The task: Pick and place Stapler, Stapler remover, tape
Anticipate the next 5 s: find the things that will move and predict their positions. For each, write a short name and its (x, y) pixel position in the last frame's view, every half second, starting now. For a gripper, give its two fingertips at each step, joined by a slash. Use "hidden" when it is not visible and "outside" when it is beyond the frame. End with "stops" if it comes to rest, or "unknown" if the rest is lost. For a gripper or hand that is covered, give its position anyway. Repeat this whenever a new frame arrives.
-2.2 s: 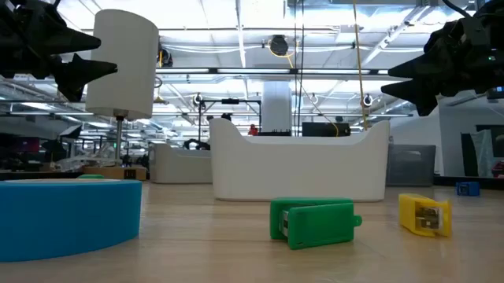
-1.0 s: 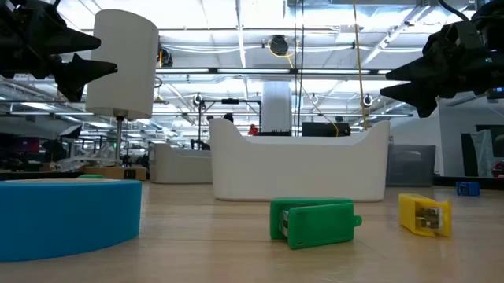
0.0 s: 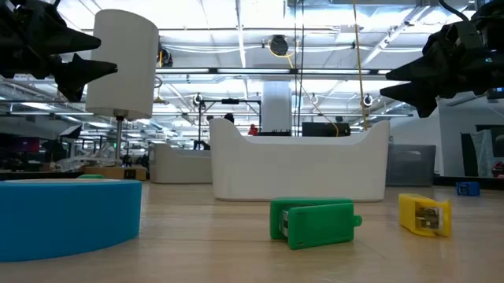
robot's left gripper: (115, 64)/(102, 43) (115, 64)/(102, 43) (115, 63)/(101, 44) (117, 65)/(106, 48) (116, 64)/(103, 45) (119, 82)/(106, 64) (91, 103)/(69, 99) (5, 63)/outside outside outside outside

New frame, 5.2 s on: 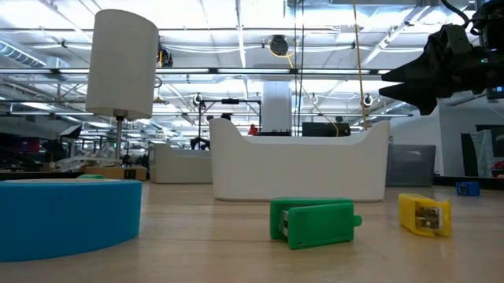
robot's left gripper: outside outside outside outside outside outside outside outside outside outside (178, 54)/(165, 58)
robot's right gripper: (384, 83)/(382, 96) (384, 84)/(382, 97) (384, 84)/(382, 97) (384, 84)/(382, 97) (384, 84)/(382, 97) (384, 84)/(382, 97) (384, 84)/(382, 97) (384, 84)/(382, 97) (384, 83)/(382, 96) (384, 82)/(382, 97) (391, 67)/(383, 85)

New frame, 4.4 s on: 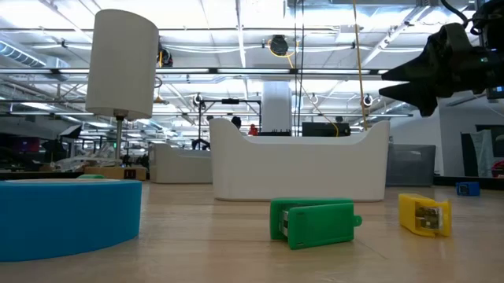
black stapler: hidden hidden hidden (240, 63) (239, 64) (238, 72) (246, 78) (249, 80) (252, 82) stops
robot's left gripper: outside (145, 53)/(126, 57) (220, 64)/(214, 70) (221, 71)/(219, 78) (224, 68)/(225, 73) (219, 75)/(220, 80) (225, 85)/(226, 91) (232, 80)/(233, 85) (235, 87)/(237, 93) stops
robot's right gripper: (384, 83)/(382, 97) (390, 74)/(384, 92) (394, 32)/(379, 48) (356, 48)/(348, 50) (297, 46)/(294, 41) (272, 40)/(274, 32) (259, 57)/(260, 47) (260, 68)/(261, 57) (259, 63)/(261, 53) (261, 70)/(263, 61) (262, 70)/(263, 63)

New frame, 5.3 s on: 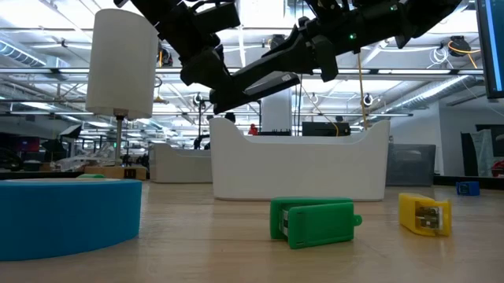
black stapler: (254, 83) (270, 88) (287, 93) (320, 106) (358, 123) (369, 138) (366, 134) (372, 127) (385, 133) (397, 144) (399, 156)
robot's left gripper: (236, 87)/(237, 93) (232, 83)/(238, 93) (215, 76)/(223, 90) (185, 100)/(193, 113) (177, 122)/(185, 133) (190, 126)/(196, 135) (190, 126)/(196, 135) (190, 126)/(197, 135) stops
robot's right gripper: (262, 71)/(263, 65) (265, 74)/(266, 69) (280, 86)/(283, 79) (326, 86)/(333, 78) (364, 105)/(373, 101) (369, 125)/(379, 123) (365, 124)/(374, 122) (369, 109)/(378, 108) (393, 122)/(403, 121) (396, 131)/(406, 129) (393, 141)/(404, 139)

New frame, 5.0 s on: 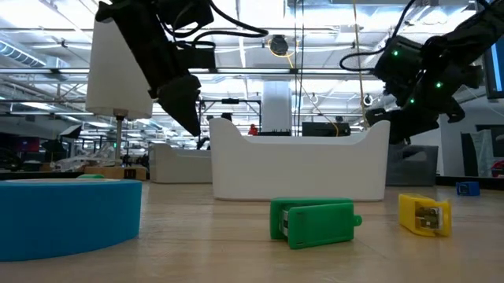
black stapler: (399, 156) (399, 160) (399, 163) stops
robot's left gripper: (194, 128)/(200, 134) (194, 127)/(199, 134) (194, 127)/(199, 134) (193, 127)/(198, 134) (192, 125)/(195, 131) (186, 114)/(186, 115) (190, 106)/(190, 103) (189, 107)/(193, 102) (190, 107)/(193, 102) (204, 84)/(208, 78) (189, 68)/(183, 55)
robot's right gripper: (393, 141)/(404, 139) (396, 152)/(408, 151) (389, 154)/(404, 154) (382, 142)/(395, 142) (362, 109)/(368, 113) (408, 89)/(401, 97) (496, 18)/(483, 26) outside outside outside outside

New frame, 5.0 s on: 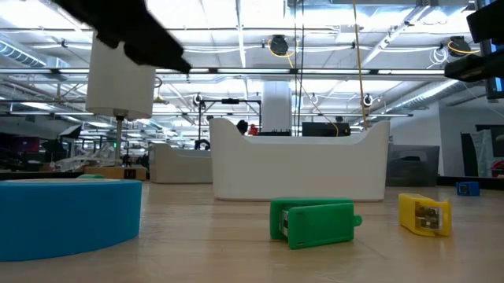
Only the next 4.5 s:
robot's left gripper: (189, 68)/(183, 55) (145, 84)/(131, 73) (131, 106)/(113, 96) (145, 110)/(132, 100) (132, 91)/(115, 80) (123, 76)/(102, 63) stops

